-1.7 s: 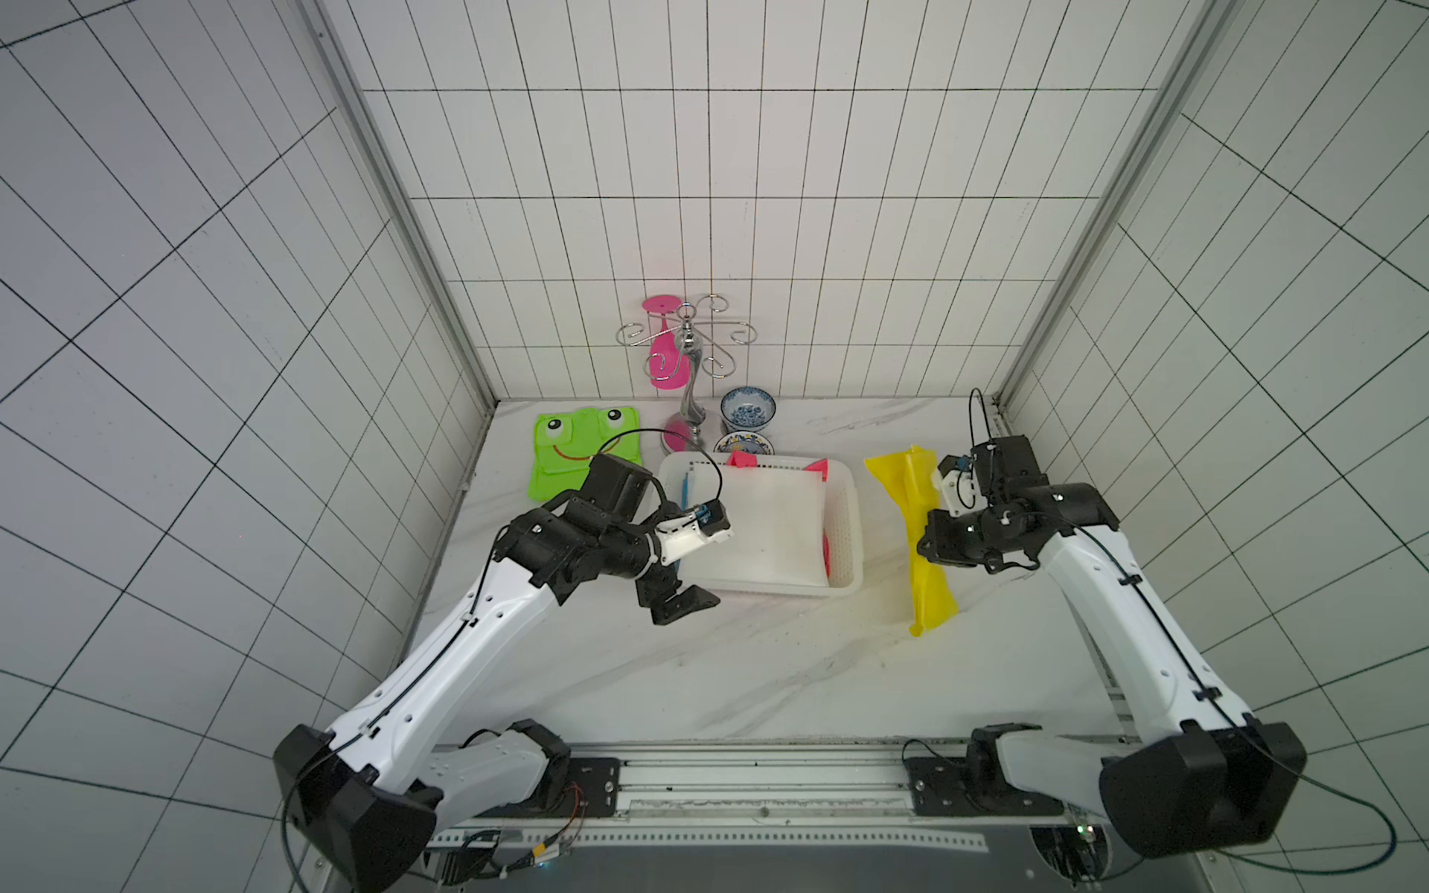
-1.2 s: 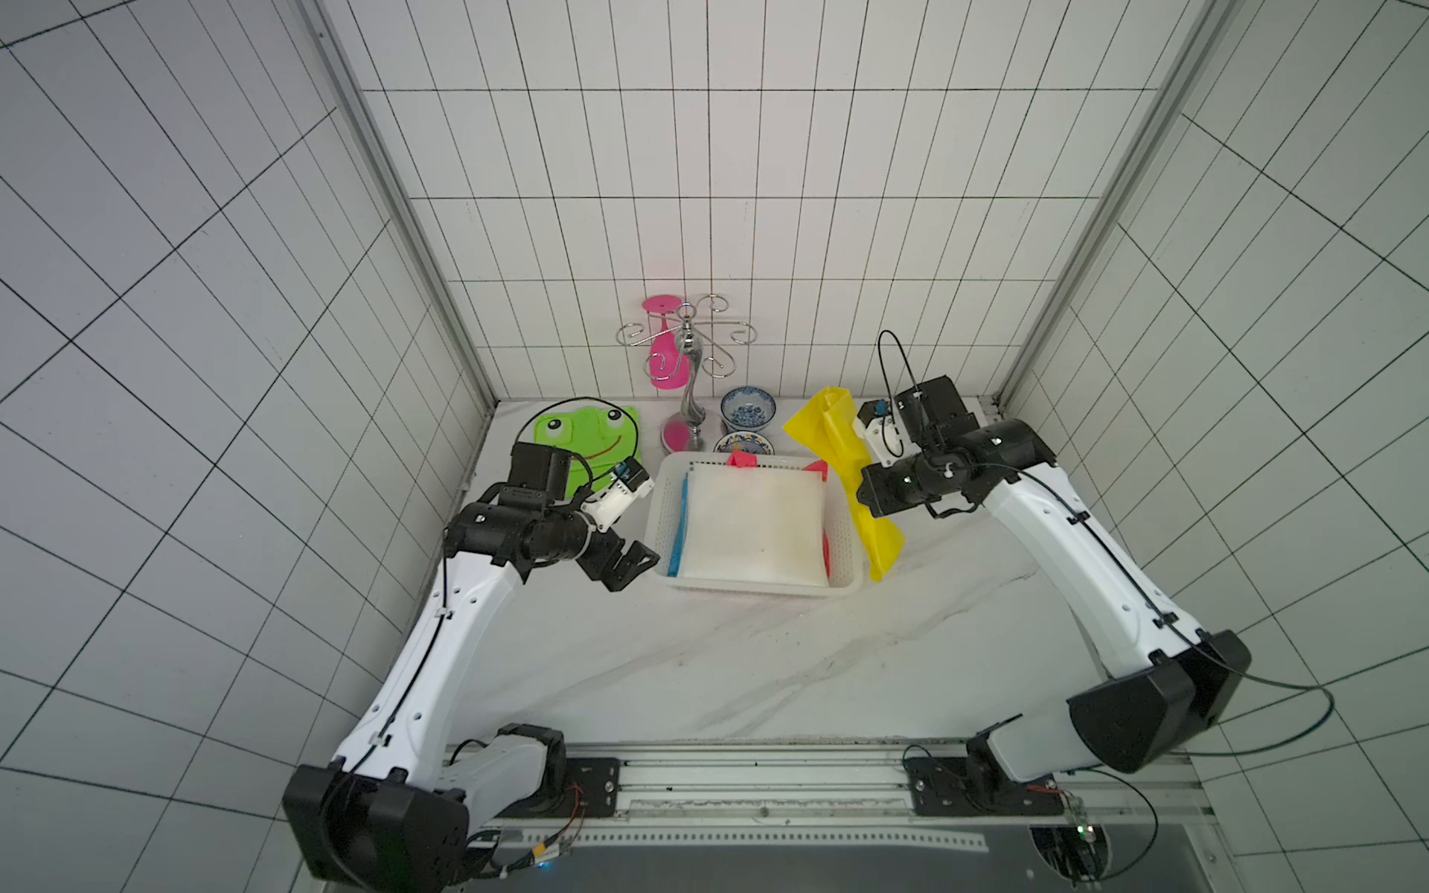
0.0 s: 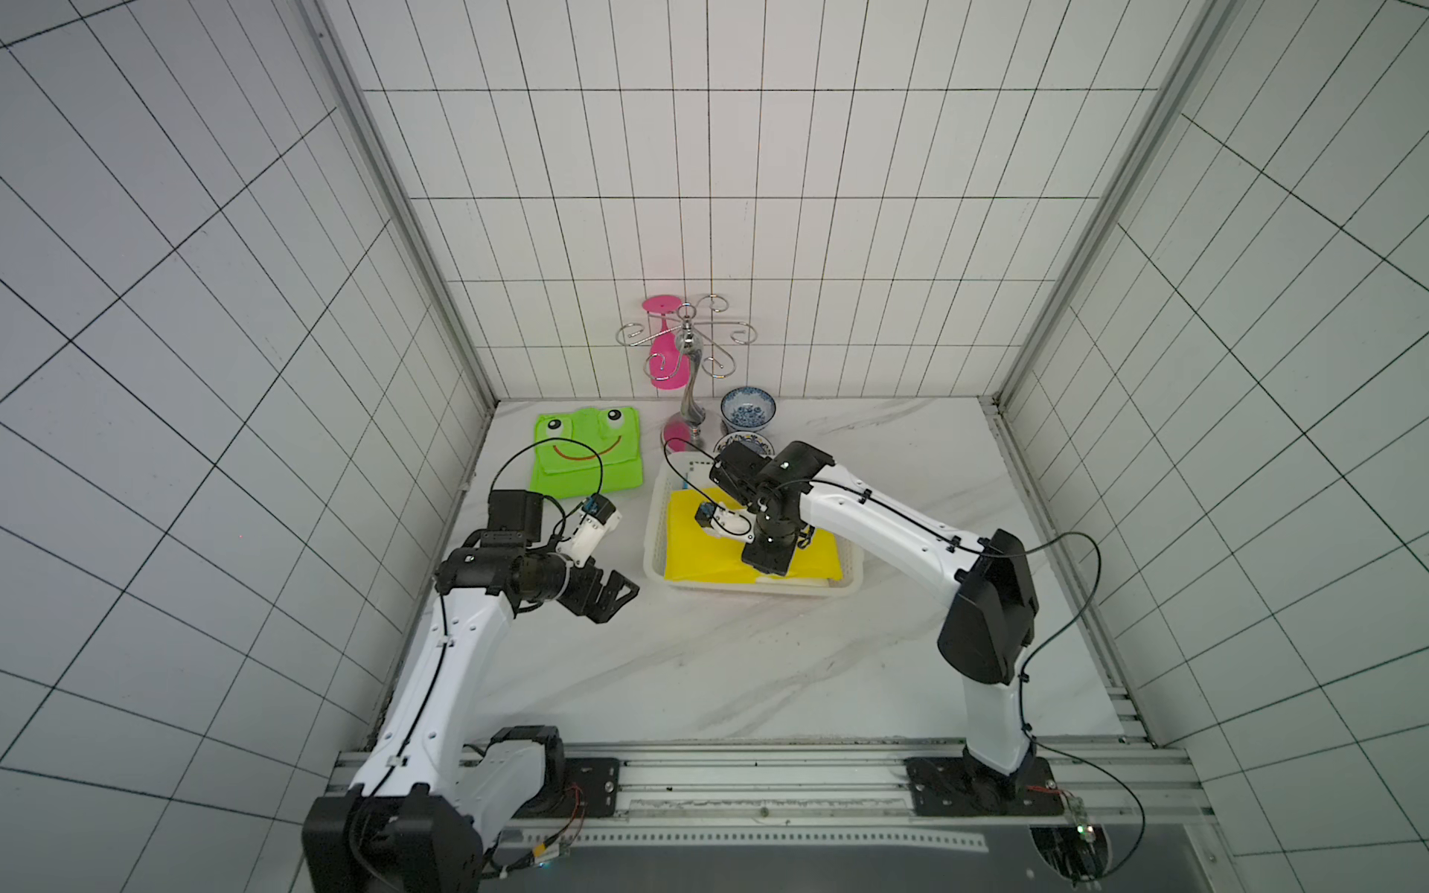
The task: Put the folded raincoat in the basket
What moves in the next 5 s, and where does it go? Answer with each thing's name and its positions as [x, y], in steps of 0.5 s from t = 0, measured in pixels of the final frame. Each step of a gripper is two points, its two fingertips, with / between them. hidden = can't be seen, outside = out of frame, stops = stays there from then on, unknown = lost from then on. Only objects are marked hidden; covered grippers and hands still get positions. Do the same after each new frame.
robot's left gripper: [594, 563]/[635, 591] [595, 561]/[636, 587] [592, 564]/[633, 589] [600, 557]/[640, 586] [613, 541]/[650, 570] [611, 523]/[653, 538] [644, 510]/[688, 532] [639, 496]/[686, 519] [628, 498]/[674, 519] [594, 460]/[640, 482] [585, 469]/[620, 497]
robot's right gripper: [764, 570]/[772, 547] [754, 578]/[769, 560] [728, 552]/[729, 552] [732, 553]/[735, 553] [714, 536]/[722, 536] [695, 556]/[702, 555] [753, 477]/[763, 478] [791, 512]/[800, 515] [794, 511]/[809, 516] [833, 536]/[888, 532] [876, 553]/[936, 546]

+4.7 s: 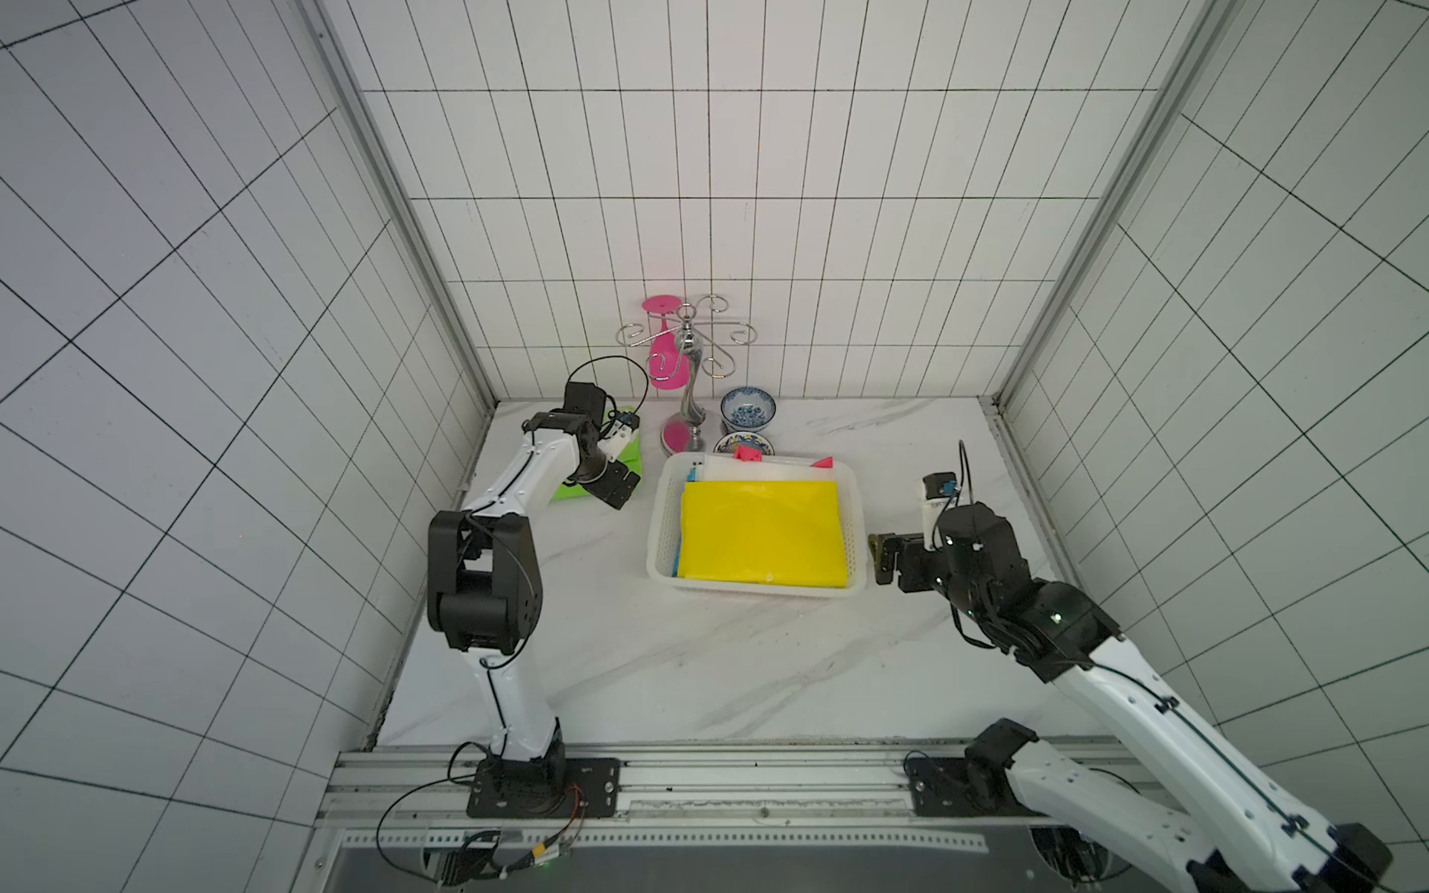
green frog raincoat: [587, 453] [587, 453] [580, 449] [580, 503] [586, 542] [585, 569] [589, 571] [595, 568] [628, 530] [688, 531] [731, 530]
robot's left gripper: [587, 471]/[628, 497] [582, 478]/[613, 504] [607, 481]/[607, 481] [602, 524]/[603, 524] [601, 583]/[601, 583] [584, 594]/[585, 595] [591, 606]/[591, 607] [589, 611]/[591, 615] [589, 589]/[609, 621] [588, 565]/[618, 594] [618, 572]/[644, 604]
robot's right gripper: [870, 539]/[930, 534] [880, 555]/[940, 547] [875, 553]/[932, 544] [801, 585]/[850, 573] [689, 565]/[731, 586] [610, 506]/[645, 546] [602, 513]/[634, 556] [614, 541]/[618, 545] [638, 502]/[639, 502] [725, 512]/[726, 513] [785, 523]/[786, 524]

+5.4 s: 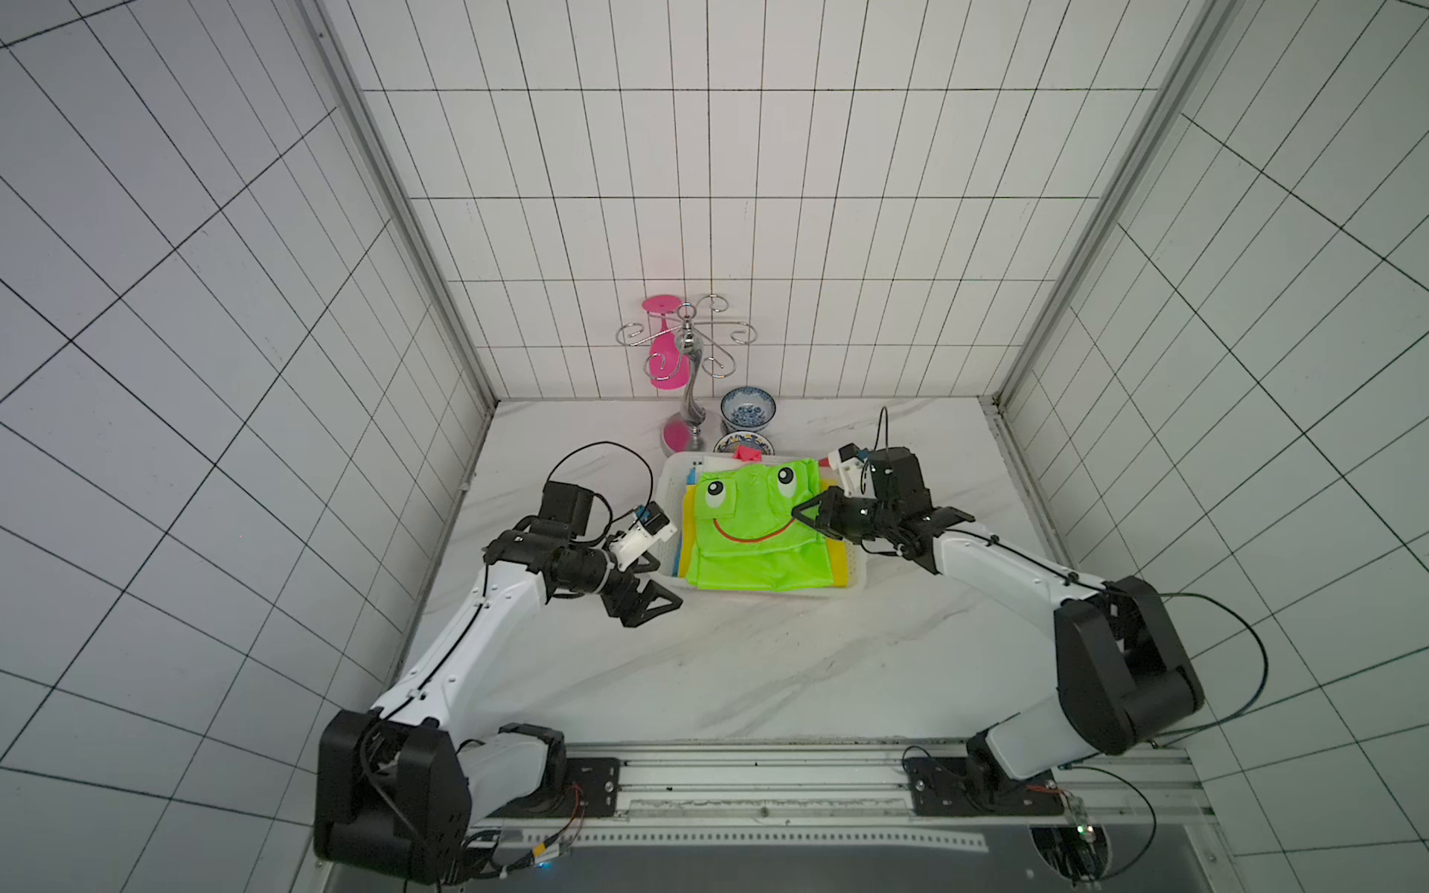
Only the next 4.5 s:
robot's left gripper: [658, 566]/[679, 603] [684, 524]/[707, 558] [695, 519]/[720, 546] [692, 532]/[716, 561] [683, 534]/[709, 567] [579, 485]/[630, 499] [574, 529]/[627, 535] [542, 505]/[595, 498] stops
robot's right gripper: [793, 512]/[794, 512] [798, 506]/[806, 511] [829, 514]/[852, 522] [786, 530]/[799, 538] [795, 535]/[813, 545] [913, 507]/[970, 511] [956, 530]/[1016, 546] [934, 522]/[986, 531] stops

